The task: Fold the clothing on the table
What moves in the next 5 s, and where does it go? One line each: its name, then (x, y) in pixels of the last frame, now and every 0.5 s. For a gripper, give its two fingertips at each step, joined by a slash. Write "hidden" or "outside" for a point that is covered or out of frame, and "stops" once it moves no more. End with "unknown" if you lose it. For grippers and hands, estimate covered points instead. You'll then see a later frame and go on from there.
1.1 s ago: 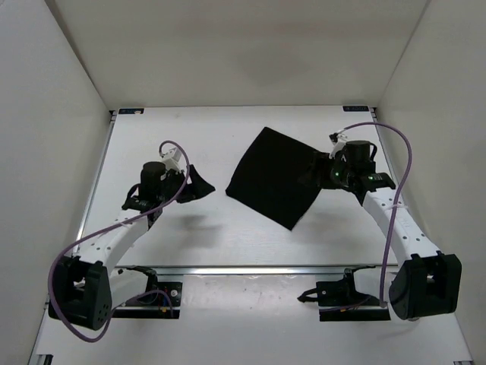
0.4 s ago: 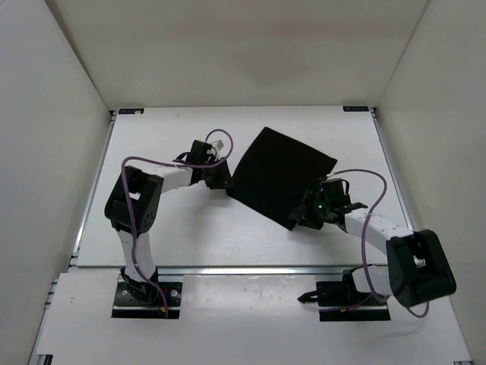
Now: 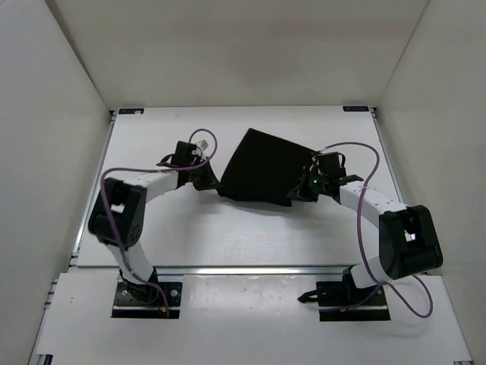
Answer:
black cloth: (266, 168) (251, 206) (256, 186) (256, 185) (256, 185) (250, 181) (240, 182) (235, 185) stops
left gripper: (221, 185)/(219, 188) (218, 226)/(216, 229) (226, 164)/(223, 169) (216, 170)/(211, 186) (215, 181)/(204, 191) (217, 188)/(210, 194) (218, 191)/(216, 194) (213, 185)/(208, 190) (204, 176)/(197, 182) (203, 169)/(196, 176) (208, 164)/(201, 172)
right gripper: (287, 195)/(289, 198) (286, 230)/(288, 233) (291, 171)/(294, 175) (292, 176)/(303, 183) (292, 185)/(298, 188) (276, 171)/(279, 174) (245, 165)/(248, 168) (226, 170)/(233, 173) (226, 177)/(238, 181) (225, 193)/(235, 196) (233, 196)/(239, 198)

